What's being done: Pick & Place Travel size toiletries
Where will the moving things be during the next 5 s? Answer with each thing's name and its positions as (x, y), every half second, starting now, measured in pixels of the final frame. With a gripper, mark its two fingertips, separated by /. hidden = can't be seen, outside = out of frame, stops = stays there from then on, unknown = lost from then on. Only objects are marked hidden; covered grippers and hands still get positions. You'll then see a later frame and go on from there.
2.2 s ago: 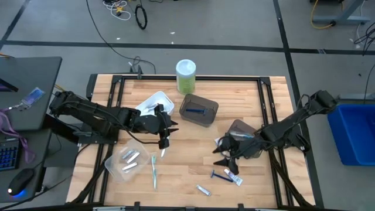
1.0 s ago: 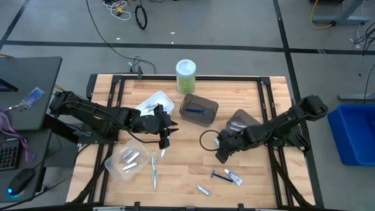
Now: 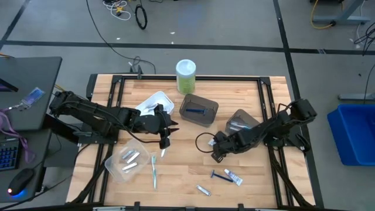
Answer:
small white toothpaste tube: (216, 145) (197, 125) (194, 121) (191, 118) (178, 113) (164, 108) hidden hidden hidden (163, 108) (163, 108)
robot's left gripper: (178, 124)/(179, 129) (179, 124)/(180, 128) (187, 120)/(189, 124) (190, 118)/(191, 119) (183, 115)/(183, 115) (153, 98)/(153, 98) (155, 104)/(156, 105) (155, 104)/(157, 105) (176, 110)/(178, 112) (184, 122)/(184, 124) (184, 134)/(184, 137)
robot's right gripper: (218, 149)/(220, 147) (197, 126)/(199, 124) (194, 122)/(195, 120) (193, 119)/(195, 117) (193, 123)/(195, 117) (194, 123)/(198, 115) (194, 125)/(196, 119) stops

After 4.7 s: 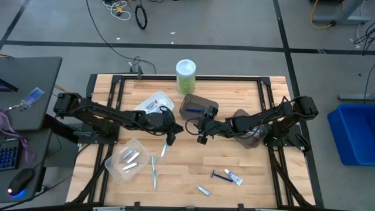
dark blue razor: (221, 176) (221, 176) (221, 176) (221, 176) (221, 177) (217, 176) (209, 168) (203, 145) (197, 123) (196, 114) (196, 115)
robot's left gripper: (183, 128)/(184, 130) (184, 136)/(185, 138) (184, 138)/(185, 140) (185, 135)/(186, 137) (186, 134)/(186, 136) stops
robot's right gripper: (194, 124)/(196, 119) (192, 126)/(194, 121) (192, 136)/(192, 130) (216, 173)/(214, 168) (221, 181)/(220, 173) (217, 177)/(216, 173) (204, 166)/(204, 164) (198, 118)/(198, 117) (197, 114)/(198, 112) (191, 114)/(194, 109) (189, 123)/(191, 117)

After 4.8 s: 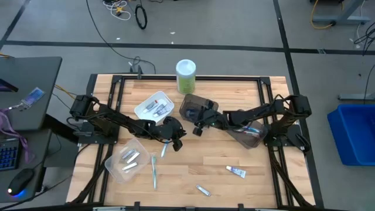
blue and white toothbrush: (166, 143) (165, 143) (162, 144) (162, 144) (162, 144) (162, 144) (162, 144) (159, 145) (162, 145) (169, 138) (185, 119)
robot's left gripper: (185, 132)/(186, 134) (177, 132)/(179, 135) (174, 132)/(177, 138) (160, 134)/(166, 138) (160, 130)/(166, 133) (155, 129)/(161, 131) (156, 128)/(162, 130) (157, 134)/(163, 135) (165, 132)/(167, 133) (176, 126)/(178, 128) (194, 111)/(196, 113)
robot's right gripper: (190, 116)/(192, 111) (189, 125)/(190, 120) (189, 124)/(190, 119) (189, 124)/(190, 120) (189, 125)/(190, 120) (189, 125)/(190, 120) (189, 125)/(190, 120) (189, 124)/(190, 120) (189, 124)/(190, 120) (196, 124)/(197, 119) (210, 122)/(211, 116)

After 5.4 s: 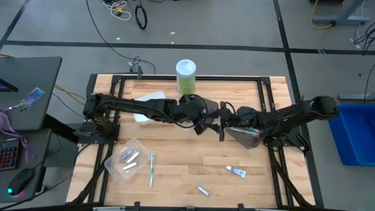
blue and white toothbrush: (197, 121) (207, 121) (209, 120) (210, 119) (211, 118) (221, 114) (241, 115) (243, 122) (242, 126) stops
robot's left gripper: (204, 111)/(205, 113) (211, 113)/(212, 116) (211, 115)/(213, 118) (211, 115)/(213, 119) (207, 113)/(209, 118) (201, 115)/(203, 120) (184, 113)/(187, 117) (171, 111)/(174, 114) (159, 110)/(162, 114) (163, 114)/(165, 117) (180, 137)/(181, 141)
robot's right gripper: (203, 123)/(203, 116) (199, 127)/(199, 118) (198, 126)/(198, 123) (198, 126)/(198, 125) (199, 122)/(199, 120) (215, 115)/(215, 114) (237, 119)/(238, 118) (240, 129)/(241, 128) (243, 135)/(244, 134) (239, 134)/(240, 132) (224, 124)/(224, 121)

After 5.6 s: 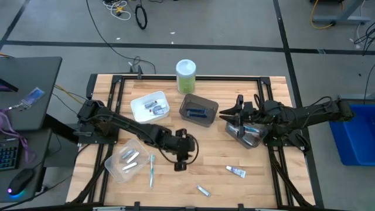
robot's left gripper: (192, 151)/(192, 156) (197, 168)/(196, 173) (201, 183)/(200, 191) (202, 186)/(199, 193) (199, 184)/(199, 185) (172, 166)/(172, 167) (139, 169)/(140, 170) (123, 161)/(124, 163) (123, 157)/(126, 161) (158, 147)/(160, 152) (175, 152)/(176, 158)
robot's right gripper: (219, 116)/(219, 112) (217, 114)/(217, 112) (212, 129)/(212, 127) (210, 138)/(210, 136) (210, 137)/(210, 135) (210, 137)/(210, 135) (210, 138)/(210, 136) (210, 138)/(210, 136) (210, 138)/(210, 136) (209, 125)/(209, 122) (210, 111)/(211, 108)

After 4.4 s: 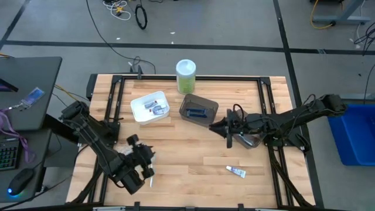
white and blue toothpaste tube: (236, 172) (236, 172) (236, 172) (236, 172) (236, 172) (236, 172) (236, 172) hidden (212, 154) (209, 136) (207, 119)
robot's left gripper: (151, 148)/(153, 152) (172, 152)/(173, 158) (178, 149)/(178, 153) (187, 138)/(187, 139) (188, 135)/(188, 136) (188, 129)/(188, 131) (188, 131)/(188, 133) (189, 131)/(189, 133) (189, 131)/(189, 133) (190, 133)/(190, 134) (193, 125)/(193, 127)
robot's right gripper: (209, 130)/(209, 127) (210, 112)/(211, 110) (209, 115)/(210, 112) (205, 123)/(207, 117) (194, 149)/(194, 142) (211, 169)/(212, 162) (232, 174)/(234, 168) (234, 173)/(235, 166) (221, 167)/(222, 164) (200, 131)/(201, 128) (206, 118)/(208, 115)

